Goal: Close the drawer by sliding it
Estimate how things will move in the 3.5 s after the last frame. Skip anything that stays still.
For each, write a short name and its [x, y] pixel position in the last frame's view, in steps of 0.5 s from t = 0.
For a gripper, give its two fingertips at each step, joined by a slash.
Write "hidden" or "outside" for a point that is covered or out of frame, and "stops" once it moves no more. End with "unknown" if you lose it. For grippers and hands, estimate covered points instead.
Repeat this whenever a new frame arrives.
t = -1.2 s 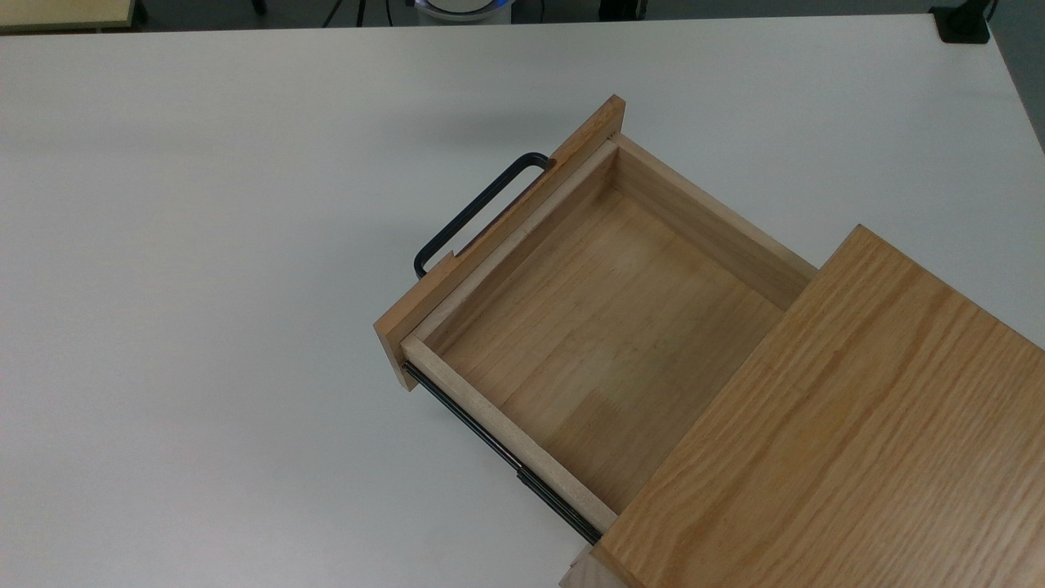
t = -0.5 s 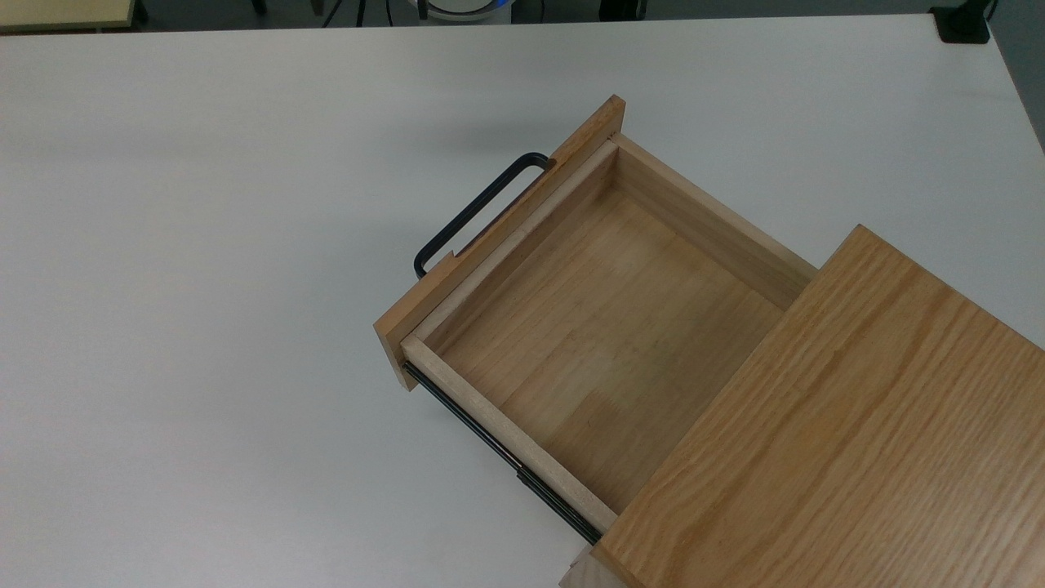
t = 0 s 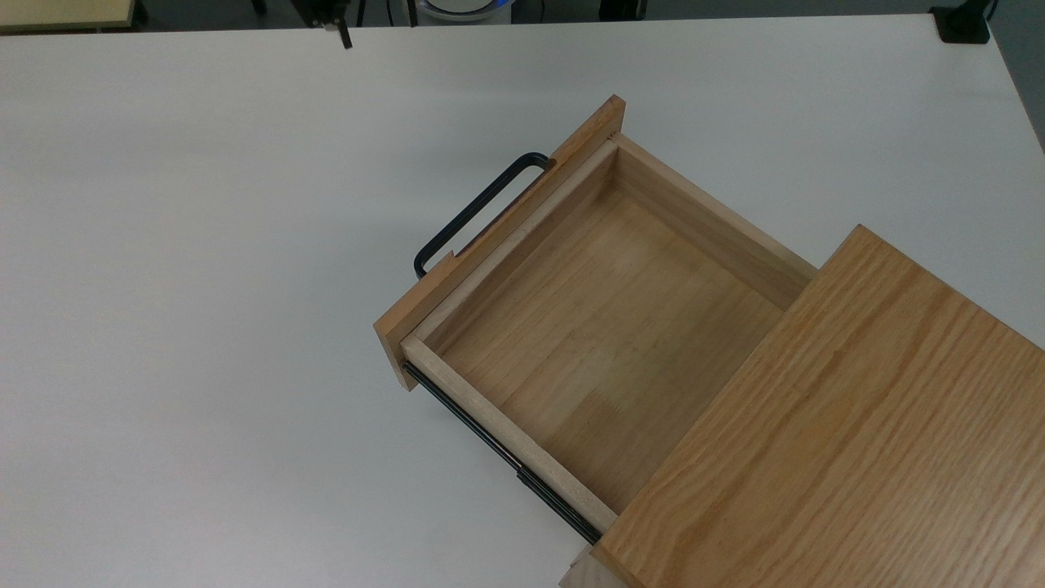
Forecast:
wooden drawer with black handle: [614, 330] [614, 330] [614, 330] [636, 347] [714, 410] [787, 470] [820, 500] [836, 514]
gripper: [350, 40]/[409, 21] [381, 100]/[406, 86] [454, 187]/[455, 186] [498, 209]/[499, 209] [570, 254]/[570, 254] [657, 319]/[658, 319] [674, 364]/[674, 364] [678, 375]/[678, 375]

